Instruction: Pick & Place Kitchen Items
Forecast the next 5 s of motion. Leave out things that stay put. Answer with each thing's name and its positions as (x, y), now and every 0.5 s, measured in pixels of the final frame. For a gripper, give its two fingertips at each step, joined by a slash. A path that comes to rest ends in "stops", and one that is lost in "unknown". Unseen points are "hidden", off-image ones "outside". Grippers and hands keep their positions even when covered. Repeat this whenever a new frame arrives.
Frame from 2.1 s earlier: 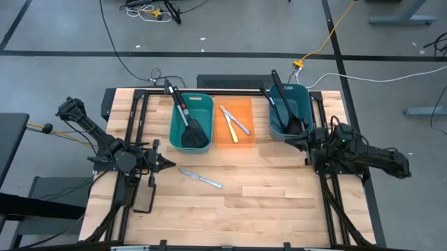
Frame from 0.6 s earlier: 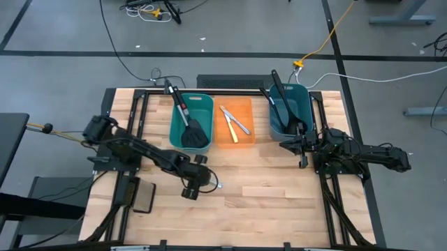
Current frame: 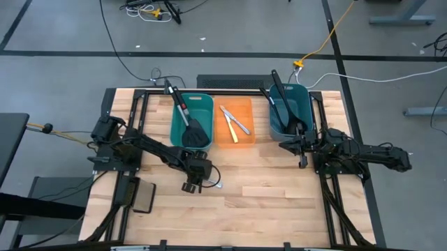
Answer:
silver table knife: (201, 178) (201, 178) (202, 180) (207, 187) (209, 190) stops
robot's left gripper: (204, 173)/(201, 180) (205, 176)/(203, 182) (204, 183)/(203, 185) (212, 189)/(211, 191) (213, 191)/(212, 192) (220, 185)/(220, 186) (219, 189)/(219, 189) (193, 172)/(193, 172) (190, 174)/(190, 174) stops
robot's right gripper: (279, 145)/(279, 145) (279, 145)/(279, 145) (279, 145)/(279, 145) (278, 146)/(278, 146) (277, 146)/(277, 145) (279, 144)/(279, 144) (277, 142)/(277, 141) (244, 160)/(244, 160) (226, 192)/(227, 183) (224, 198)/(227, 190) (228, 198)/(231, 190)

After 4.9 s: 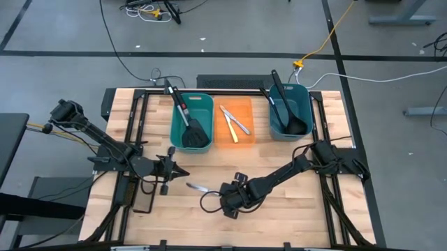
robot's left gripper: (190, 174)/(190, 175) (189, 177)/(189, 178) (189, 178)/(189, 178) (192, 183)/(192, 185) (195, 185)/(193, 194) (196, 179)/(194, 189) (195, 184)/(194, 187) (195, 185)/(194, 189) (195, 186)/(194, 190) stops

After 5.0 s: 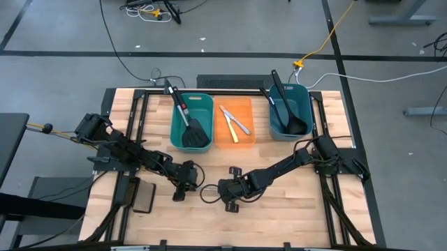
silver table knife: (208, 188) (208, 188) (208, 188) (208, 188) (218, 190) (228, 192) (248, 171) (272, 146) (282, 134) (278, 127) (259, 111)
robot's left gripper: (194, 188)/(193, 193) (194, 188)/(193, 192) (194, 183)/(193, 188) (171, 169)/(170, 169) (171, 166)/(171, 166) (171, 165)/(171, 165) (166, 159)/(166, 160) (164, 158)/(164, 158) (165, 155)/(165, 155) stops
robot's right gripper: (227, 192)/(227, 190) (228, 193)/(228, 191) (229, 194)/(229, 193) (228, 194)/(228, 193) (225, 196)/(225, 195) (228, 195)/(227, 194) (249, 177)/(249, 176) (277, 153)/(277, 151) (284, 145)/(284, 144) (282, 140)/(282, 139) (268, 125)/(268, 124)

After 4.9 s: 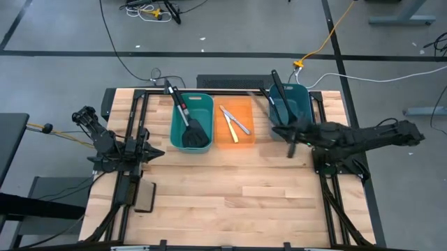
silver table knife: (265, 112) (237, 107) (234, 113) (233, 118) stops
robot's left gripper: (165, 153)/(165, 153) (165, 153)/(165, 153) (165, 153)/(165, 153) (165, 153)/(165, 153) (165, 153)/(165, 153) (165, 153)/(165, 153) (165, 153)/(165, 154) (160, 152)/(160, 153) (160, 146)/(160, 146) (156, 134)/(156, 134) (178, 145)/(178, 145)
robot's right gripper: (274, 128)/(274, 127) (248, 119)/(249, 118) (241, 122)/(242, 122) (240, 128)/(241, 128) (242, 130)/(243, 130) (243, 133)/(245, 133) (237, 132)/(238, 131) (228, 130)/(229, 128) (239, 132)/(239, 132) (272, 132)/(272, 132) (273, 136)/(273, 135)

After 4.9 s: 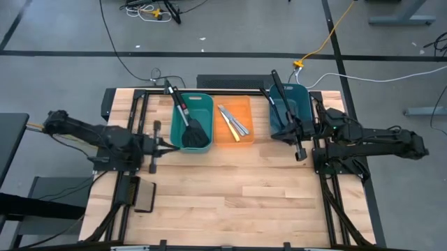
robot's left gripper: (179, 148)/(179, 148) (166, 139)/(166, 139) (170, 143)/(170, 143) (174, 146)/(174, 146) (175, 148)/(175, 148) (175, 143)/(175, 144) stops
robot's right gripper: (272, 137)/(272, 136) (286, 131)/(286, 131) (292, 135)/(292, 135) (284, 138)/(284, 138) (283, 138)/(283, 138) (283, 135)/(283, 135) stops

